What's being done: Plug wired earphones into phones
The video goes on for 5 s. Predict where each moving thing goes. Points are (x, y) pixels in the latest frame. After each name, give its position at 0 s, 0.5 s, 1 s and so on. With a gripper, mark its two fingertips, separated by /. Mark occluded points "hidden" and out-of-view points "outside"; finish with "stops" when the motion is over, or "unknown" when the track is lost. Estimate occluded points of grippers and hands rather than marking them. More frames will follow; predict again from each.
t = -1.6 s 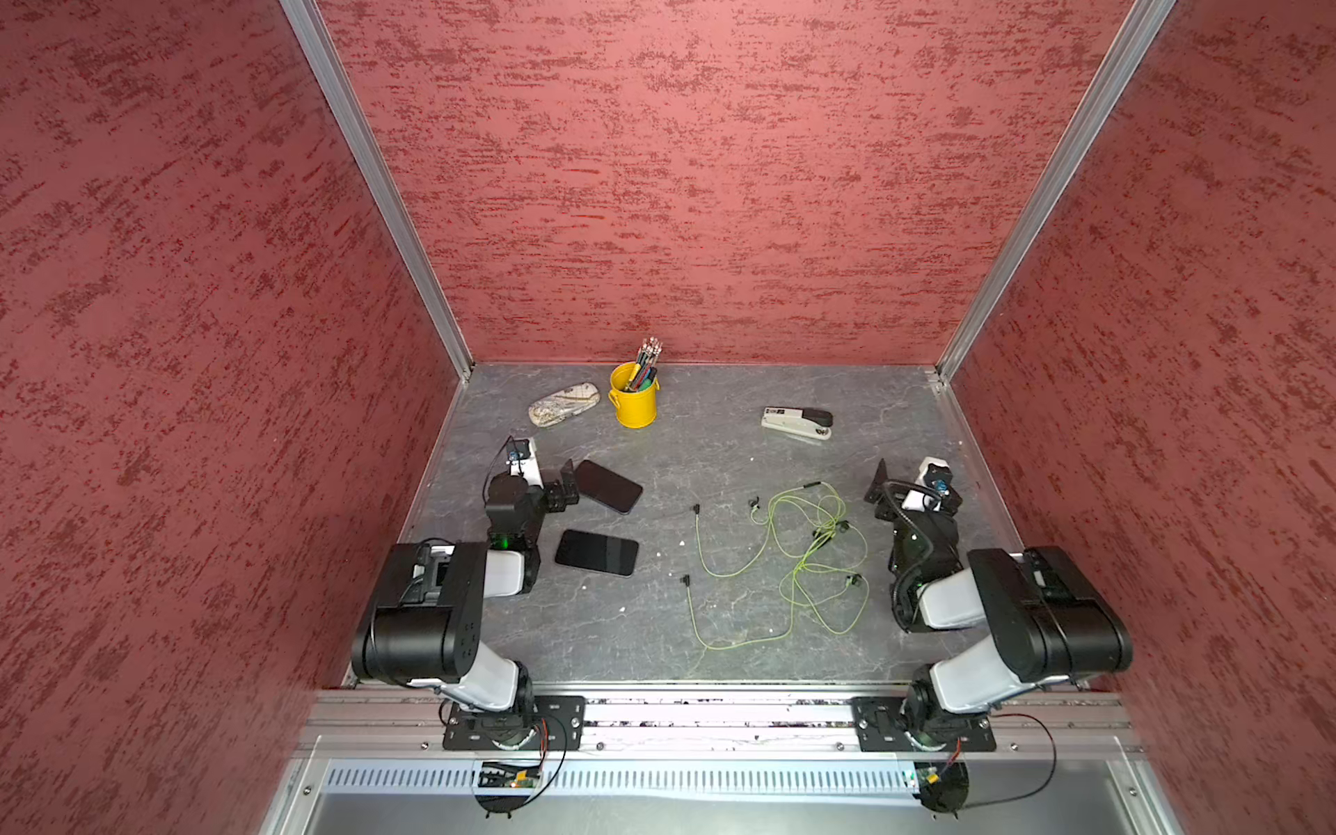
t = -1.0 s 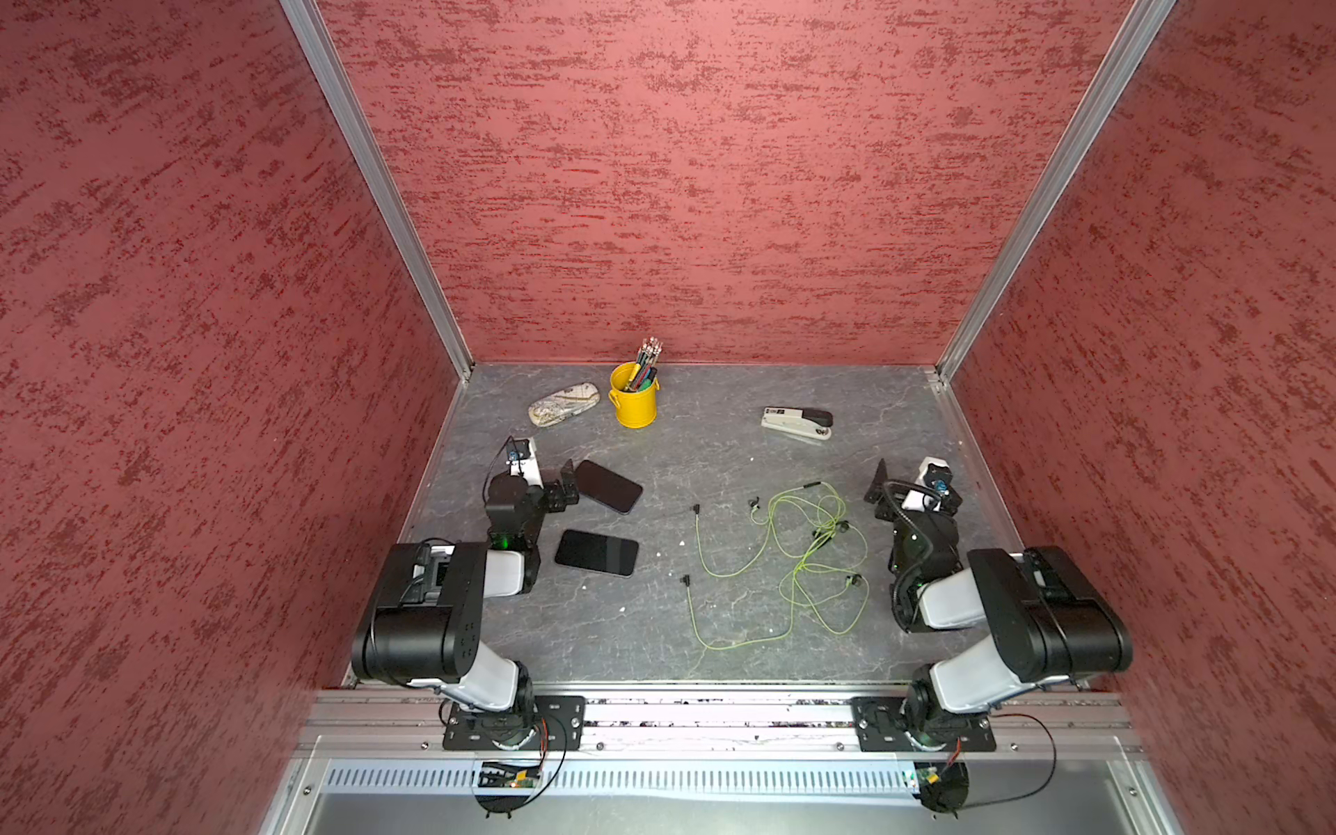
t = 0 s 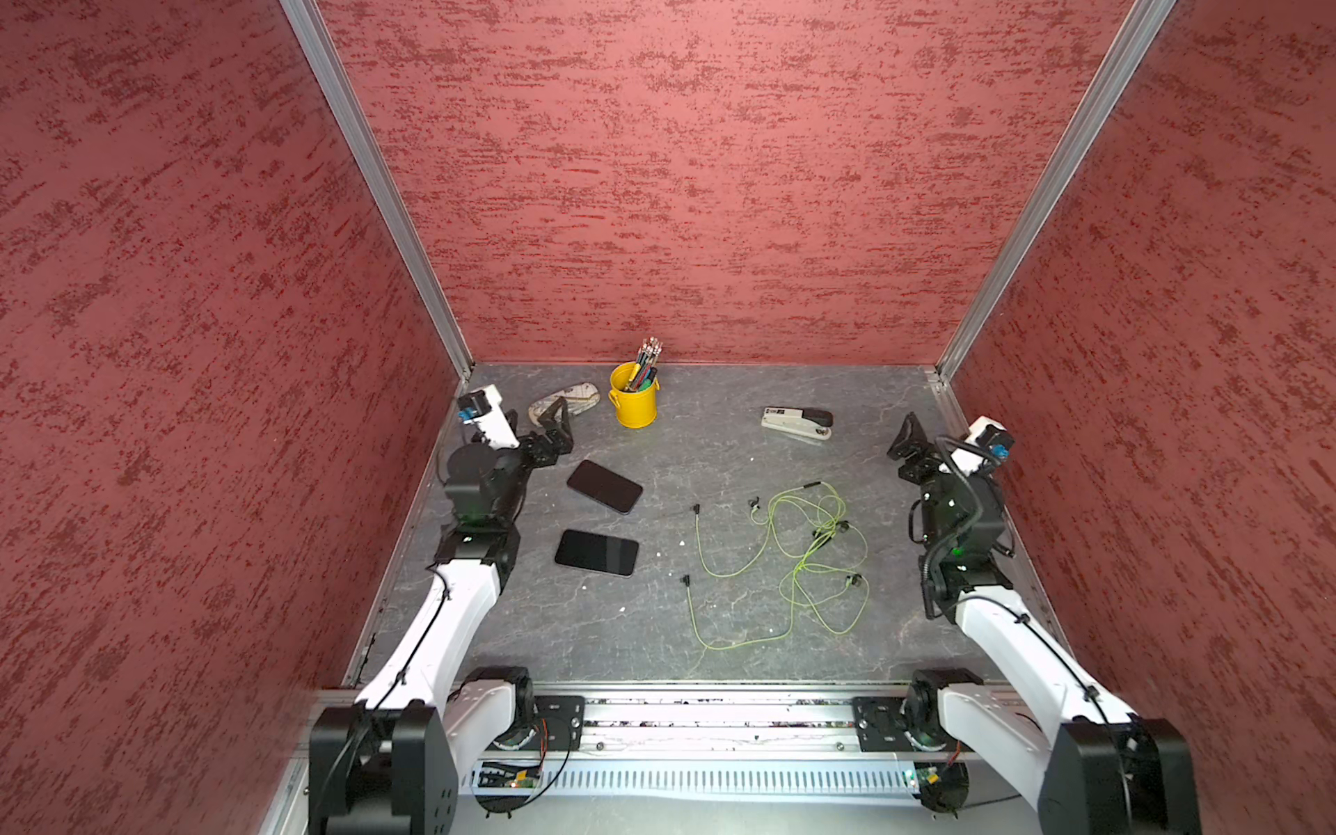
robot's left gripper: (515, 411)/(562, 401) (498, 502)/(521, 466) (522, 573)/(538, 525) (533, 586)/(551, 537) (532, 588)/(550, 538) (530, 588)/(554, 537) (576, 577)/(607, 532) (591, 578)/(616, 533) (595, 580)/(618, 538) (604, 572)/(619, 539) (608, 575)/(621, 540)
robot's right gripper: (908, 416)/(957, 436) (747, 469)/(777, 474) (681, 563)/(695, 562) (681, 574)/(693, 574) (681, 580)/(689, 579) (681, 579)/(685, 579) (680, 557)/(682, 557) stops

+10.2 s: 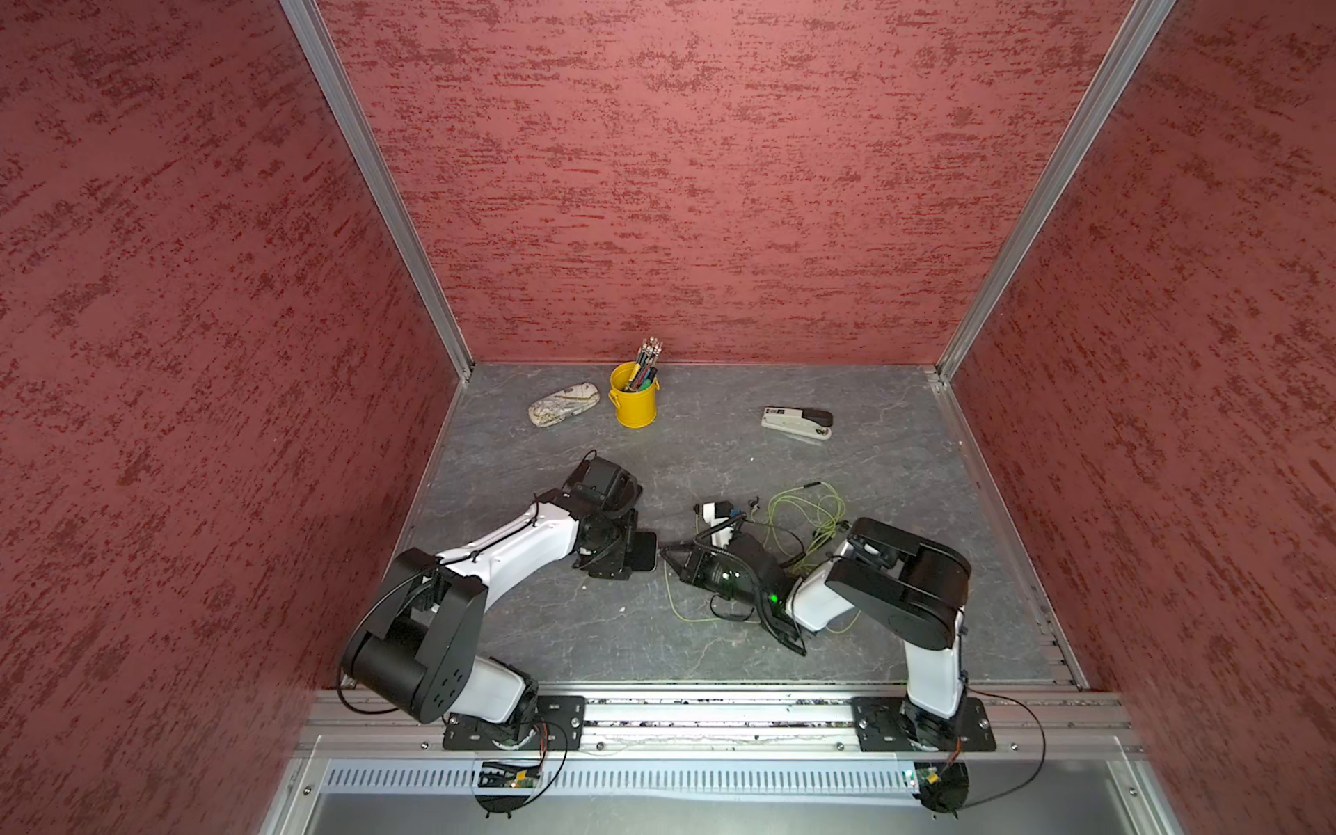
black phone with bluish edge: (616, 549) (617, 546) (618, 543) (624, 544) (618, 546) (614, 547) (610, 551) (609, 548) (599, 562) (594, 577) (595, 580)
robot's left gripper: (630, 572)/(636, 534) (631, 571)/(638, 533) (633, 566)/(640, 528) (644, 568)/(650, 528) (633, 571)/(638, 532) (630, 569)/(635, 530) (628, 575)/(631, 535) (629, 568)/(627, 530) (616, 592)/(617, 552) (607, 601)/(613, 562) (600, 607)/(611, 554)
robot's right gripper: (662, 551)/(664, 552) (661, 551)/(663, 552) (659, 547)/(660, 548) (656, 544)/(660, 545) (651, 539)/(666, 543) (658, 542)/(663, 544) (656, 545)/(657, 545) (652, 537)/(654, 537) (645, 520)/(662, 523) (685, 507)/(704, 510) (688, 505)/(701, 507)

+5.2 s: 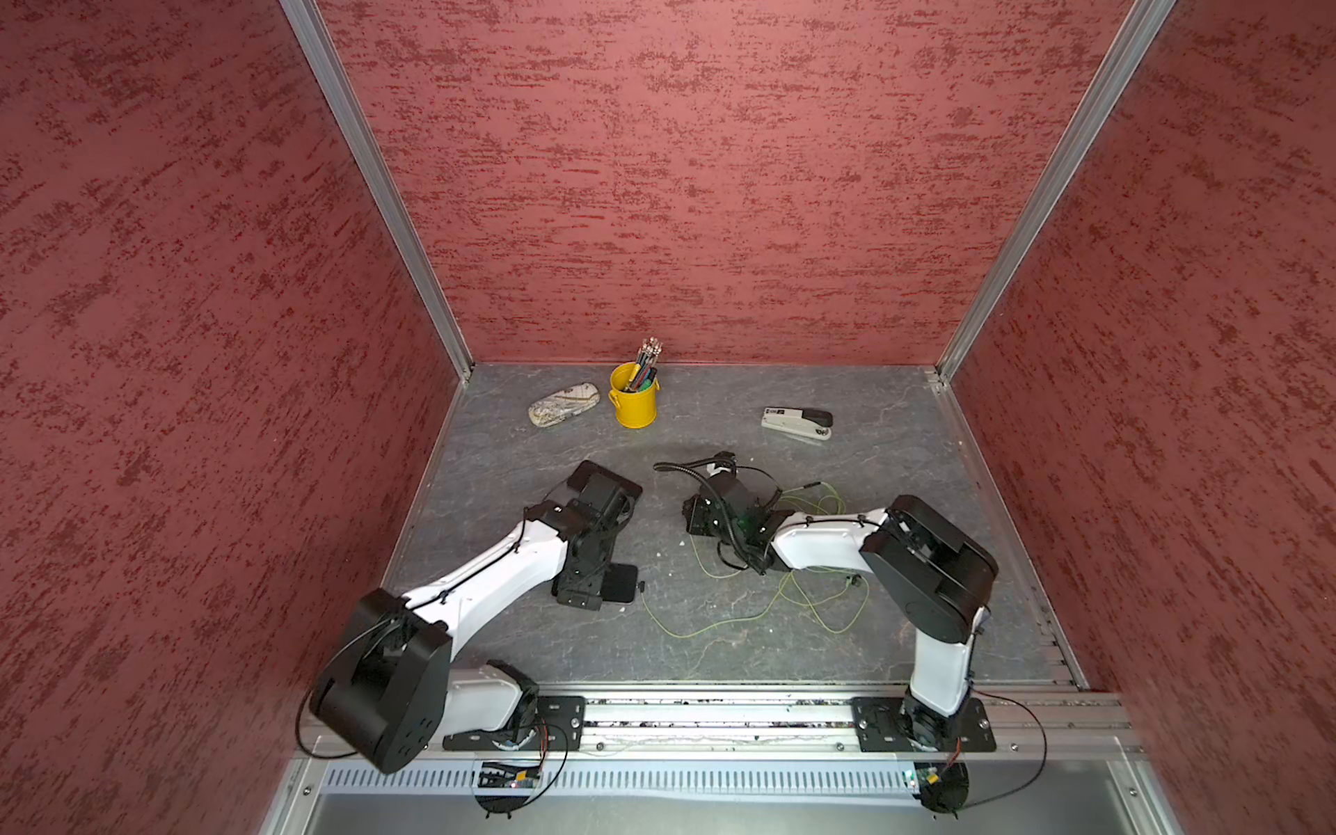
robot's left gripper: (589, 597)/(603, 543) (563, 586)/(588, 534) (569, 584)/(597, 535) (572, 584)/(602, 536) (586, 564)/(621, 523) (660, 523)/(690, 510) (685, 505)/(699, 503) (694, 496)/(695, 496) (708, 507)/(709, 508) stops
robot's right gripper: (686, 504)/(699, 506) (686, 511)/(699, 512) (676, 510)/(686, 510) (673, 515)/(679, 515) (674, 516)/(677, 516) (675, 484)/(677, 484) (681, 479)/(683, 479) (693, 477)/(706, 474) (689, 487)/(702, 483) (706, 480)/(715, 476) (695, 487)/(703, 483)

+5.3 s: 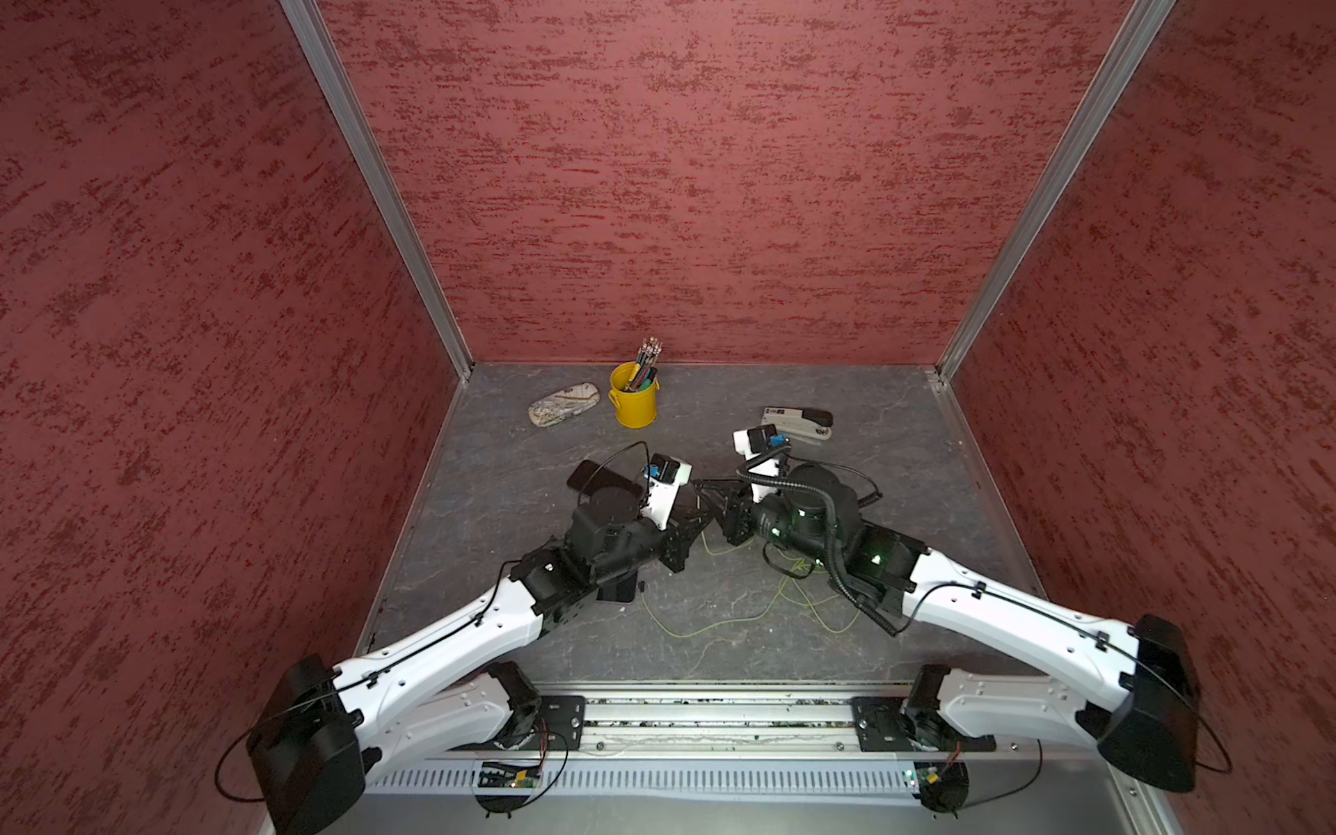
robot's left gripper: (712, 514)/(713, 515) (712, 514)/(713, 515) (699, 506)/(721, 519) (590, 485)/(637, 471) (573, 525)/(607, 485) (587, 520)/(618, 483) (592, 513)/(621, 478) (598, 507)/(625, 476) (603, 505)/(626, 479) (608, 509)/(629, 484) (615, 515)/(634, 486)
robot's right gripper: (695, 488)/(702, 485) (693, 490)/(695, 489) (694, 487)/(696, 486) (706, 474)/(709, 474) (695, 505)/(696, 505) (688, 521)/(690, 521) (688, 522)/(689, 522) (689, 526)/(691, 526) (689, 527)/(690, 527) (687, 530)/(689, 530) (683, 537)/(685, 538)

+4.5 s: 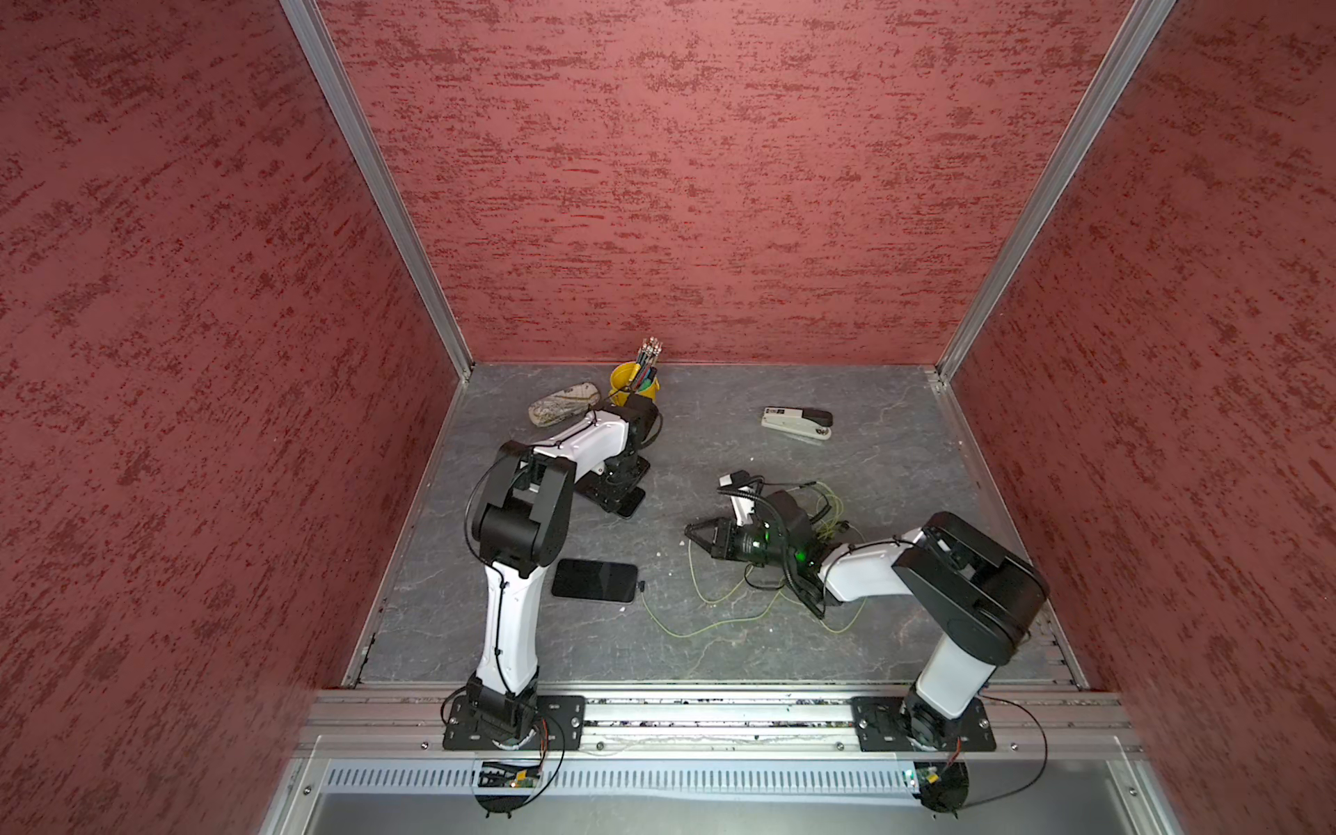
black phone with reddish edge: (609, 491) (616, 494) (627, 499) (632, 503) (634, 504) (635, 508) stops
robot's left gripper: (608, 509)/(629, 484) (615, 515)/(634, 486) (629, 523)/(648, 493) (634, 527)/(652, 496) (636, 527)/(654, 497) (636, 531)/(654, 500) stops

